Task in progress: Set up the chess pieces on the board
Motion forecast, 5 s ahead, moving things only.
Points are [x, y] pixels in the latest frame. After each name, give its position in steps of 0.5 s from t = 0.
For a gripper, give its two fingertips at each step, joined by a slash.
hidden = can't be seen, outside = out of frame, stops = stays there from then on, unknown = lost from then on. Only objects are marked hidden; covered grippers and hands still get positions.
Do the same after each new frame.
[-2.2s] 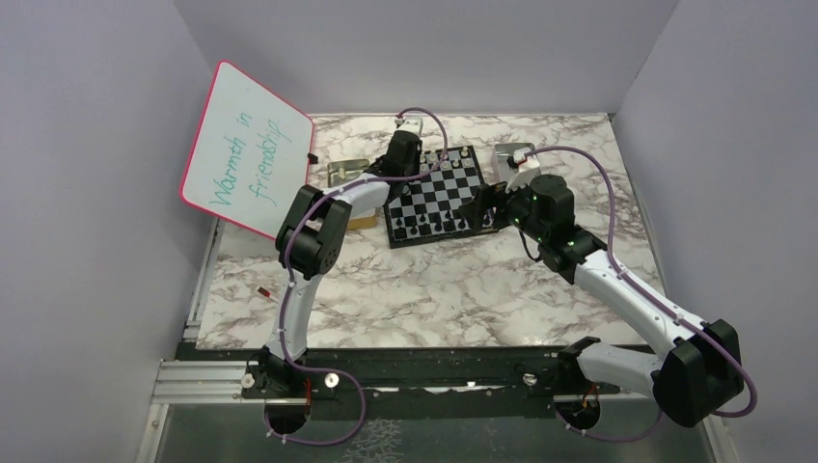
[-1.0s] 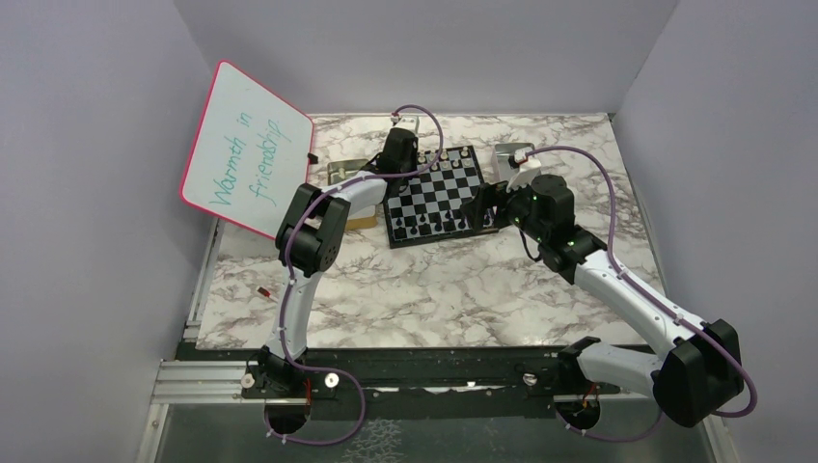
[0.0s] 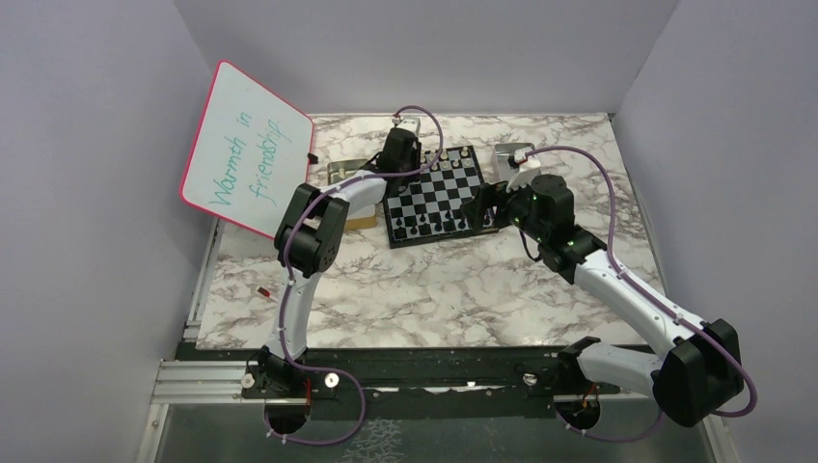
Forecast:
robot's left gripper: [407, 168]/[417, 169] [399, 139]/[410, 140] [342, 162]/[353, 161] [335, 171]/[344, 171] [335, 171]/[343, 171] [338, 174]/[344, 173] [342, 175]/[344, 175] [349, 165]/[350, 165] [377, 178]/[378, 178] [409, 202]/[410, 202] [411, 213]/[412, 213]
robot's right gripper: [462, 205]/[494, 195] [461, 205]/[493, 196] [461, 206]/[492, 196] [461, 206]/[493, 196] [461, 205]/[493, 196] [461, 206]/[493, 196] [462, 204]/[494, 195] [459, 200]/[491, 192] [437, 206]/[454, 179] [425, 220]/[428, 191] [410, 218]/[410, 200]

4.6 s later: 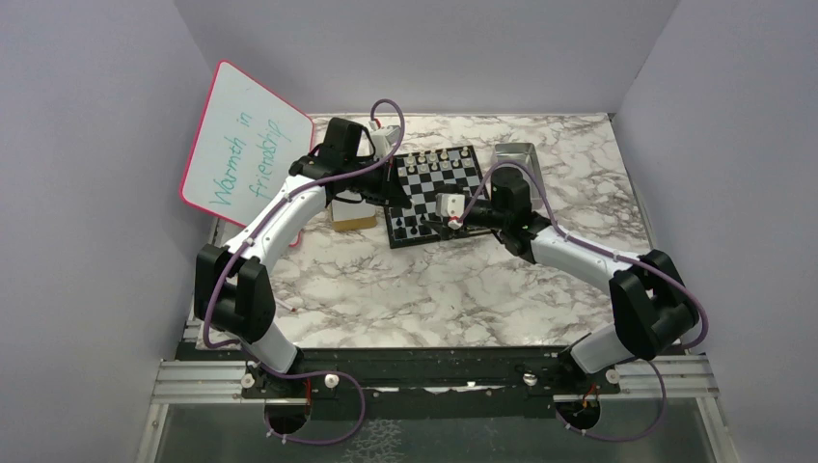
robot's left gripper: [410, 204]/[411, 204] [412, 213]/[413, 213] [410, 213]/[415, 214] [408, 200]/[416, 202] [413, 193]/[413, 193] [403, 172]/[404, 173] [399, 156]/[400, 156] [395, 199]/[396, 200] stops
robot's right gripper: [421, 220]/[423, 194] [409, 219]/[408, 203] [407, 216]/[407, 208] [406, 200]/[408, 193] [407, 202]/[413, 188] [423, 220]/[446, 189] [439, 223]/[466, 195] [438, 231]/[465, 206] stops

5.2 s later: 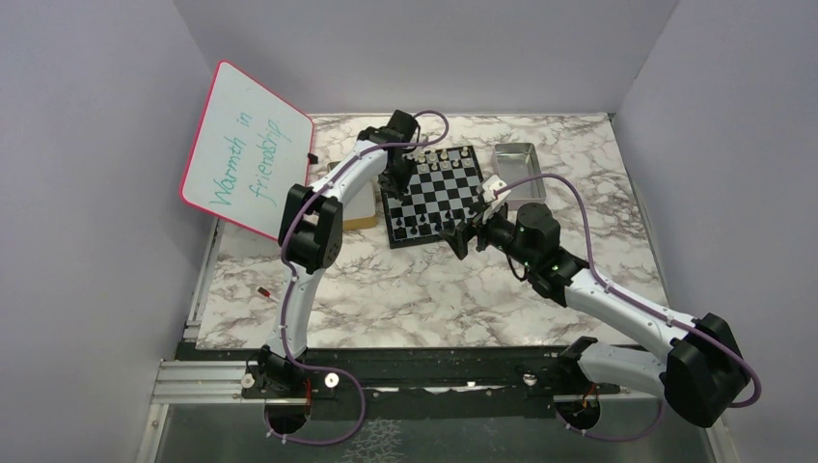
robot's left gripper: [399, 198]/[402, 199] [401, 197]/[402, 197] [404, 161]/[404, 161] stops

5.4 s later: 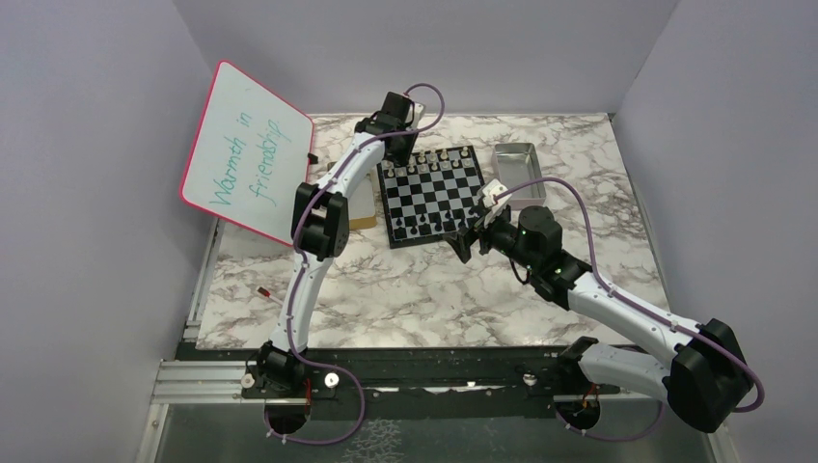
robot's left gripper: [398, 161]/[405, 163] [380, 141]/[389, 143] [346, 160]/[356, 160] [313, 153]/[346, 143] [309, 159]/[330, 144] [336, 172]/[341, 161] [347, 183]/[350, 173] [358, 184]/[360, 175] [363, 178]/[364, 169] [365, 176]/[365, 170] [363, 181]/[364, 177]
robot's right gripper: [444, 234]/[471, 208] [446, 228]/[475, 206] [448, 228]/[479, 209] [451, 226]/[482, 210] [453, 224]/[485, 209] stops

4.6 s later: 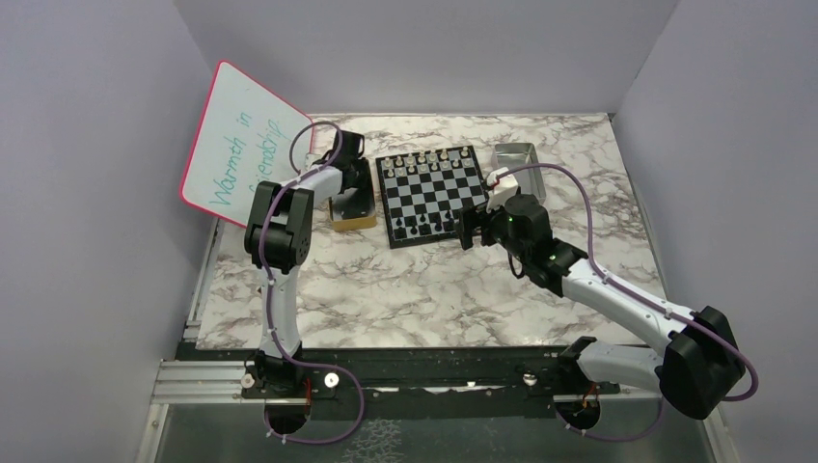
robot's left gripper: [365, 176]/[365, 171] [363, 182]/[363, 177] [355, 183]/[356, 175] [351, 181]/[353, 172] [353, 182]/[354, 172] [357, 182]/[356, 175] [357, 183]/[357, 179] [352, 182]/[353, 173] [347, 168]/[356, 160] [345, 147]/[355, 150] [353, 172]/[363, 178]

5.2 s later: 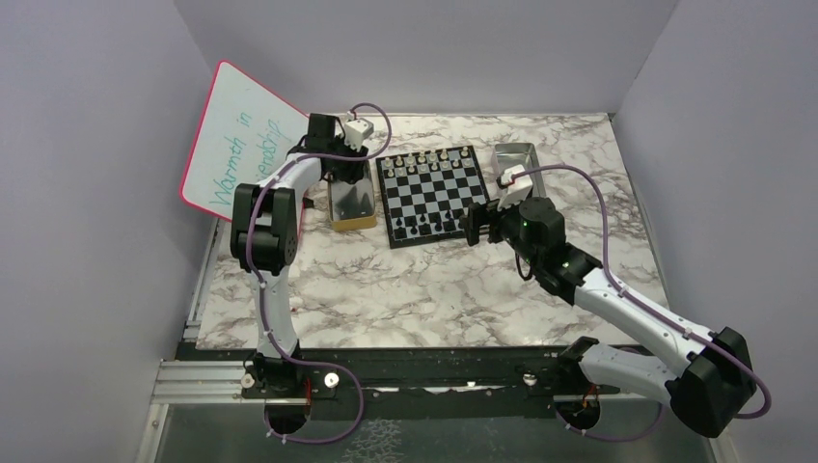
robot's left gripper: [353, 170]/[362, 176] [354, 174]/[361, 179] [355, 171]/[361, 176] [354, 176]/[357, 178] [351, 166]/[353, 167] [388, 214]/[390, 215] [411, 237]/[413, 238] [416, 240]/[417, 241] [415, 234]/[417, 235] [416, 220]/[420, 222] [417, 216]/[417, 216]
robot's right gripper: [462, 216]/[497, 202] [464, 216]/[499, 203] [467, 214]/[503, 201] [466, 214]/[502, 201] [446, 224]/[478, 207] [422, 228]/[434, 203] [414, 244]/[414, 218] [414, 242]/[413, 228] [413, 236]/[414, 230] [415, 215]/[417, 212] [417, 210]/[419, 207]

